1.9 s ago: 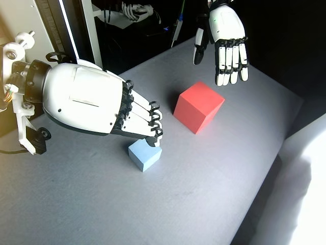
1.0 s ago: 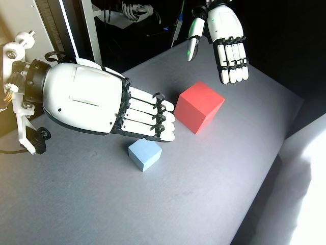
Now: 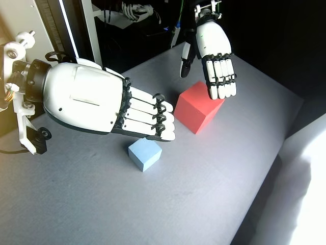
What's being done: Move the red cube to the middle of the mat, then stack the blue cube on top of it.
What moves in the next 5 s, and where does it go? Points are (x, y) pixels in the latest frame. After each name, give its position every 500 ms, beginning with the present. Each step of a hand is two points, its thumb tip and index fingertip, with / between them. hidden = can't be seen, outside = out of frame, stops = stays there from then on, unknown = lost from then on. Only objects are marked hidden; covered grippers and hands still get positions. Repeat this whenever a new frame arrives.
red cube: (199, 107) (199, 107) (199, 107) (199, 107) (198, 108) (198, 108) (198, 108) (198, 108) (198, 103) (206, 104) (192, 109)
left robot hand: (126, 83)/(172, 109) (126, 83)/(172, 109) (126, 83)/(172, 109) (126, 83)/(172, 109) (126, 83)/(172, 108) (126, 83)/(173, 108) (126, 83)/(172, 109) (126, 83)/(173, 107) (126, 83)/(173, 108) (126, 83)/(173, 107) (130, 86)/(177, 116)
right robot hand: (182, 77)/(214, 99) (184, 81)/(218, 103) (185, 85)/(217, 109) (186, 88)/(215, 114) (187, 91)/(215, 118) (188, 94)/(215, 122) (189, 94)/(215, 122) (191, 94)/(213, 122) (190, 90)/(212, 120) (194, 89)/(227, 118) (179, 95)/(212, 125)

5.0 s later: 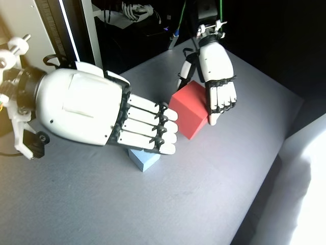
red cube: (192, 109) (183, 114) (180, 119) (179, 120) (177, 122) (177, 123) (178, 124) stops
left robot hand: (130, 86)/(177, 116) (125, 99)/(169, 130) (129, 104)/(169, 149) (130, 107)/(166, 153) (131, 111)/(164, 157) (131, 113)/(163, 159) (130, 113)/(164, 158) (130, 113)/(165, 157) (131, 123)/(168, 157) (136, 131)/(173, 155) (140, 134)/(172, 157)
right robot hand: (179, 95)/(212, 125) (171, 100)/(203, 131) (169, 104)/(200, 135) (167, 105)/(202, 135) (166, 106)/(204, 136) (169, 100)/(209, 130) (176, 89)/(216, 119) (182, 78)/(223, 108) (187, 69)/(221, 97) (184, 62)/(207, 91) (181, 61)/(203, 90)

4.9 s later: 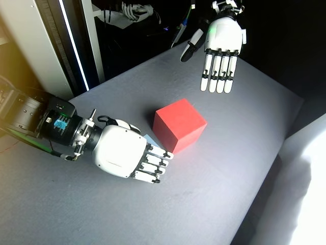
light blue cube: (145, 153) (145, 152) (143, 151) (142, 151) (141, 151) hidden hidden hidden hidden hidden (184, 106)
left robot hand: (141, 134)/(172, 157) (139, 136)/(170, 158) (138, 138)/(166, 158) (137, 139)/(162, 159) (143, 133)/(167, 152) (160, 117)/(184, 134) (176, 100)/(201, 115) (179, 97)/(205, 112) (178, 97)/(205, 112) (179, 94)/(210, 113) (181, 89)/(221, 116)

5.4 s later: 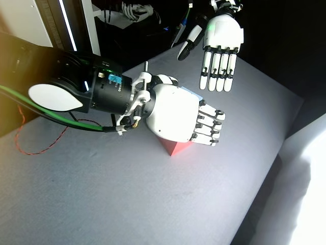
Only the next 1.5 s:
left robot hand: (179, 86)/(224, 117) (158, 89)/(204, 129) (136, 92)/(185, 140) (115, 95)/(166, 152)
right robot hand: (179, 60)/(202, 89) (182, 62)/(201, 88) (185, 64)/(200, 88) (188, 66)/(199, 88)

